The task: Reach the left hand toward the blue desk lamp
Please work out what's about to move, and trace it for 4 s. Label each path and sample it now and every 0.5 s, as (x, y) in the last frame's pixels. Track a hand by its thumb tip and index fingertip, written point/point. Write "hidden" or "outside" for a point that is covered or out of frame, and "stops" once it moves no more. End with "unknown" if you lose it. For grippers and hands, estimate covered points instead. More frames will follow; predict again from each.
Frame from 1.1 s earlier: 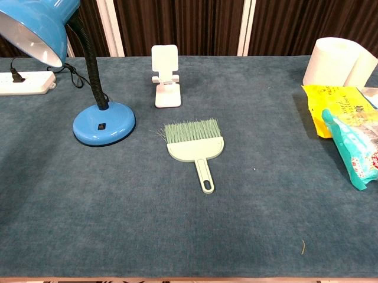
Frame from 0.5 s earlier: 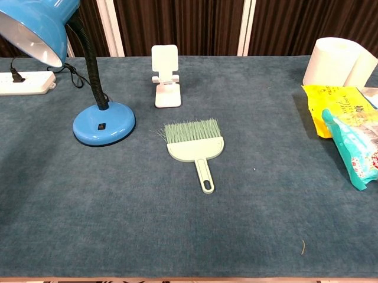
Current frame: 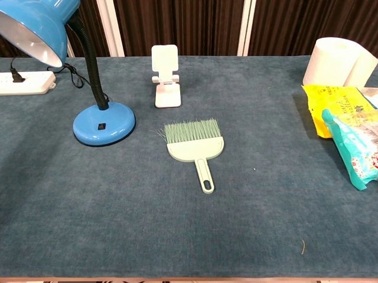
left robot hand: outside (0, 115)/(26, 88) (25, 123)/(51, 99) (66, 137)/(93, 117) (71, 142)/(99, 123) (76, 144)/(102, 127) (76, 141)/(101, 118) (46, 135)/(62, 105) (0, 136)/(7, 106)

